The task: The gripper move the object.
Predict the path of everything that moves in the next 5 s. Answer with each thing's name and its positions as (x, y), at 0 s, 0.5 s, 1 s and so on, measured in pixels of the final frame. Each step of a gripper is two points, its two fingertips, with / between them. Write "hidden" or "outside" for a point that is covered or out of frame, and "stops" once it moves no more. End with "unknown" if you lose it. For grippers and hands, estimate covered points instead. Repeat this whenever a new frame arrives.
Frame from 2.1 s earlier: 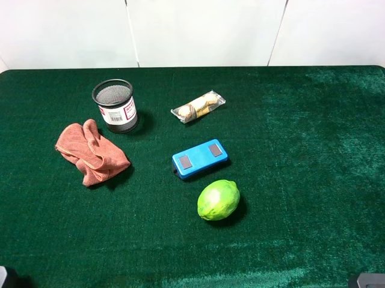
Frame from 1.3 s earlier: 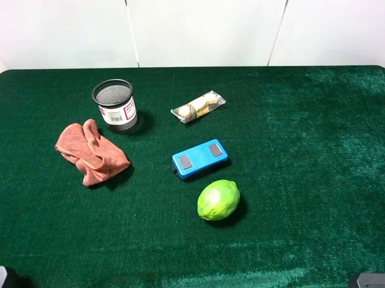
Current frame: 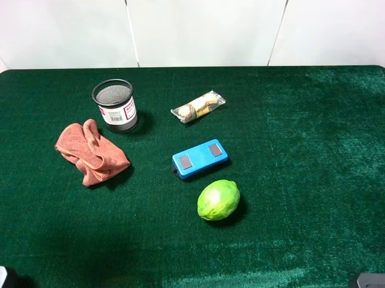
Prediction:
black mesh pen holder: (115, 106) (115, 106) (115, 106) (115, 106) (115, 106) (117, 107) (119, 108) (121, 109) (119, 106) (117, 93) (118, 69)
black robot gripper: outside (25, 91)/(23, 87) (84, 85)/(79, 81) (128, 97)/(114, 88) (144, 113)/(120, 101) (146, 119)/(123, 108) (141, 118)/(128, 111) (137, 118)/(132, 113) (136, 115)/(130, 111) (134, 102)/(128, 98) (137, 78)/(131, 74)

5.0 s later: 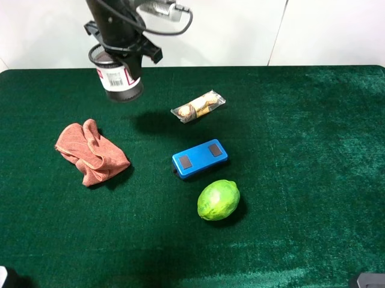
black mesh pen holder: (117, 71) (131, 45) (154, 42) (180, 45) (223, 58) (253, 85) (259, 104) (264, 122) (265, 136) (268, 139) (268, 139)
black robot gripper: (135, 80)/(129, 76) (153, 55)/(146, 51) (177, 53)/(170, 49) (203, 56)/(197, 52) (244, 70)/(238, 67) (275, 96)/(269, 92) (280, 116)/(274, 112) (283, 135)/(277, 131) (283, 148)/(274, 142) (294, 153)/(268, 136) (306, 154)/(266, 128)

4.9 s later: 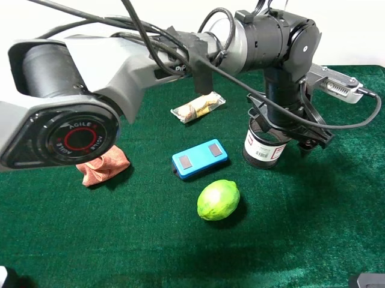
black robot gripper: (303, 158)/(263, 131) (317, 142)/(273, 115) (323, 115)/(273, 88) (314, 60)/(256, 30) (285, 47)/(226, 10) (216, 77)/(167, 39) (133, 122)/(117, 103) (53, 178)/(47, 169) outside outside outside

